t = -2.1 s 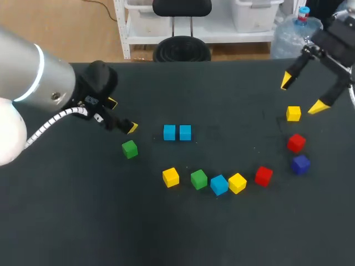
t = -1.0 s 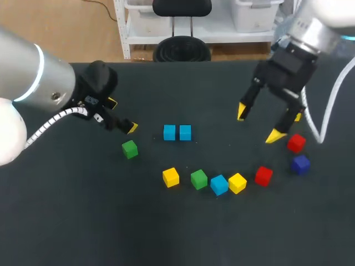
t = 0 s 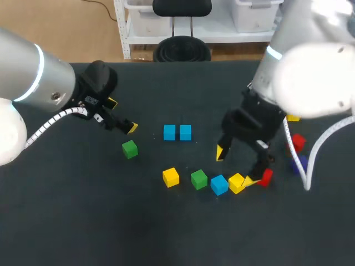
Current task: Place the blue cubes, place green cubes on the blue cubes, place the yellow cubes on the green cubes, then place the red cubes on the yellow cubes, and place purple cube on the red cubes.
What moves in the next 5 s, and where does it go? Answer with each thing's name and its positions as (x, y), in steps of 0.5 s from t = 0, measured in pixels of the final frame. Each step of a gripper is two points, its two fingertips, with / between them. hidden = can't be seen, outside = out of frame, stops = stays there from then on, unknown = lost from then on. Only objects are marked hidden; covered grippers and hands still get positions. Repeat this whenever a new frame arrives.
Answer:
light blue cube: (219, 185) (219, 185) (219, 185) (219, 183) (219, 178) (223, 167) (222, 153) (218, 145) (213, 139) (208, 133) (204, 133)
robot's right gripper: (243, 185)/(220, 160) (235, 193)/(215, 168) (231, 193)/(211, 170) (227, 192)/(213, 175) (222, 184)/(216, 175) (229, 172)/(223, 163) (227, 158)/(224, 149) (221, 149)/(219, 140) (216, 140)/(215, 131) (209, 138)/(208, 129) (205, 137)/(205, 129)

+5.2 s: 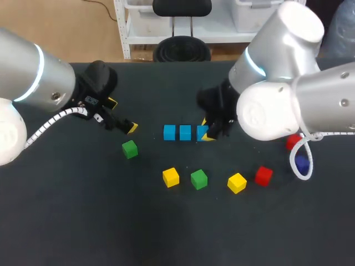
robot's right gripper: (205, 138)/(204, 130) (204, 137)/(203, 128) (204, 137)/(203, 128) (204, 140)/(202, 127) (205, 143)/(203, 119) (216, 139)/(213, 113) (227, 148)/(220, 119) (229, 161)/(216, 132) (218, 171)/(202, 144) (215, 185)/(196, 160) (212, 188)/(198, 169)

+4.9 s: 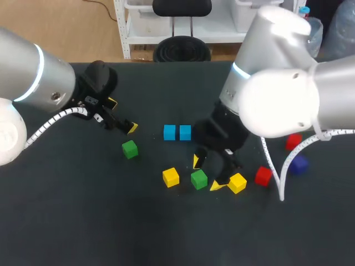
green cube: (199, 180) (199, 180) (205, 162) (211, 144) (210, 130) (203, 126) (197, 126) (197, 125) stops
robot's right gripper: (212, 188)/(197, 168) (205, 182)/(199, 174) (208, 168)/(202, 159) (218, 145)/(215, 136) (212, 133)/(211, 124) (207, 127)/(206, 118) (201, 130)/(200, 122) (199, 127)/(199, 119) stops

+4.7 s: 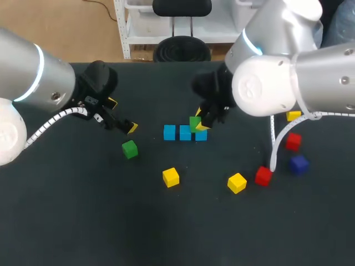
robot's left gripper: (114, 106)/(133, 127) (114, 106)/(133, 127) (114, 106)/(133, 127) (114, 106)/(133, 127) (114, 106)/(133, 127) (114, 106)/(133, 127) (114, 106)/(133, 127) (114, 106)/(133, 127) (114, 106)/(133, 127) (108, 106)/(127, 128) (102, 111)/(118, 134)
robot's right gripper: (199, 128)/(199, 120) (199, 128)/(198, 120) (199, 130)/(198, 114) (204, 123)/(203, 98) (220, 125)/(217, 109) (229, 137)/(221, 111) (261, 131)/(255, 102) (292, 136)/(289, 105) (295, 137)/(293, 105) stops

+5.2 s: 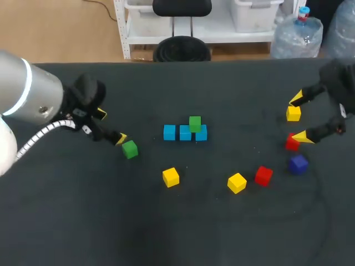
green cube: (130, 150) (130, 150) (130, 150) (130, 150) (130, 149) (134, 140) (143, 130) (151, 121) (159, 121) (168, 120) (176, 120)
robot's left gripper: (104, 117)/(122, 138) (116, 137)/(134, 159) (120, 142)/(135, 164) (122, 142)/(133, 159) (126, 145)/(131, 152) (130, 137)/(134, 144) (136, 123)/(138, 131) (148, 116)/(149, 125) (160, 114)/(160, 123) (169, 114)/(168, 122) (175, 116)/(174, 124)

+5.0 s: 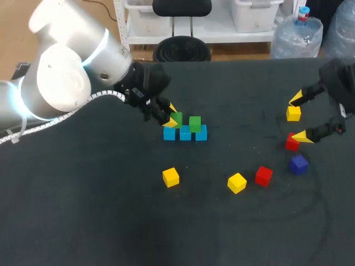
robot's left gripper: (175, 116)/(174, 124) (174, 117)/(174, 125) (174, 119)/(174, 126) (174, 120)/(174, 127) (174, 119)/(174, 127) (173, 120)/(174, 127) (174, 119)/(174, 127) (174, 120)/(174, 127) (174, 120)/(174, 128) (174, 114)/(174, 132) (168, 100)/(170, 123)

